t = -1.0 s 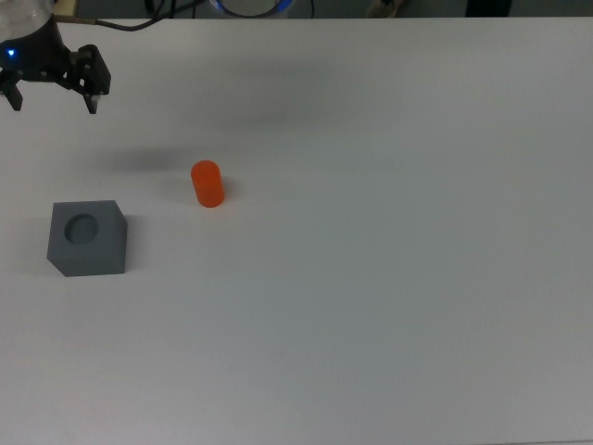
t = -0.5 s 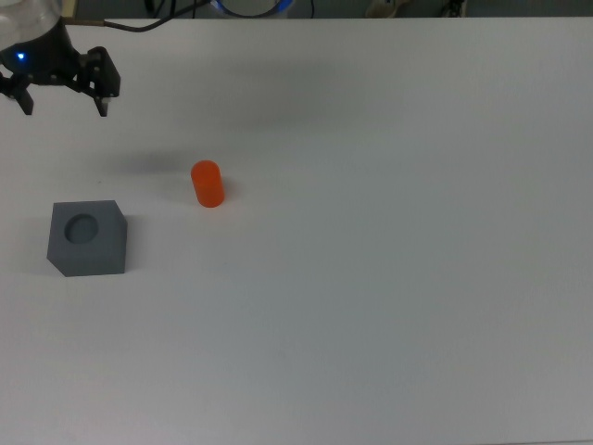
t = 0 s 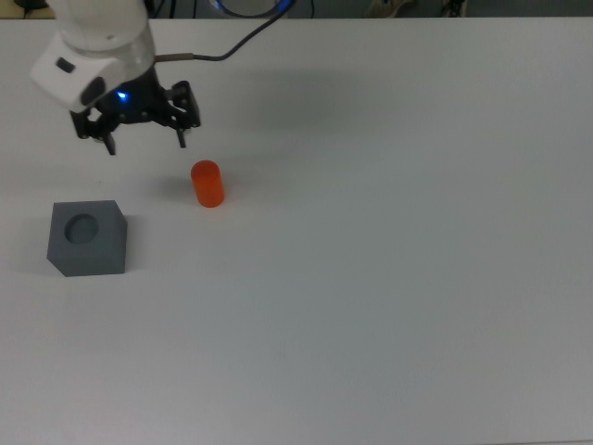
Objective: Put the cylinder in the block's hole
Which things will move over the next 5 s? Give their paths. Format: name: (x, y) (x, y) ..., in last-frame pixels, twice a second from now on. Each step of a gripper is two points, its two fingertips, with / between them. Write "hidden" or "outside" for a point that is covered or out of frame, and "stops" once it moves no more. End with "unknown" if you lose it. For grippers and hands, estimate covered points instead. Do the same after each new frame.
orange cylinder: (208, 184) (208, 184) (208, 184) (208, 184) (200, 190) (121, 196) (64, 210) (71, 213) (73, 208) (71, 221) (77, 235)
gripper: (115, 150)/(180, 143) (170, 161)/(228, 150) (172, 175)/(226, 163) (186, 187)/(227, 177) (189, 189)/(218, 182) (94, 185)/(130, 184) (42, 205)/(78, 207) (53, 203)/(88, 205) (53, 199)/(87, 201) (50, 198)/(89, 200) (26, 190)/(93, 194)

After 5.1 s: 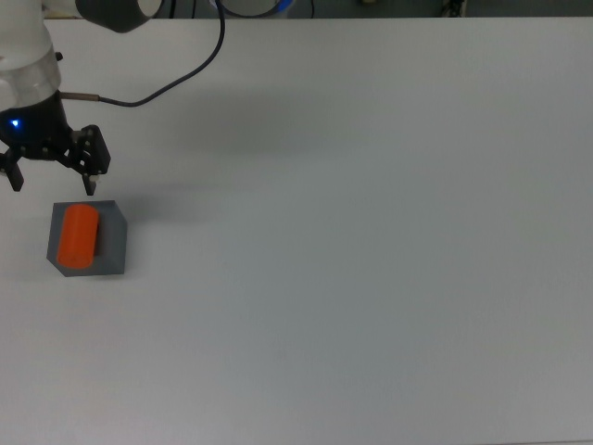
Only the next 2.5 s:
gripper: (22, 187)/(89, 191) (19, 130)/(90, 133) (22, 98)/(93, 99) (17, 98)/(88, 99) (21, 101)/(91, 102) (24, 103)/(94, 104)

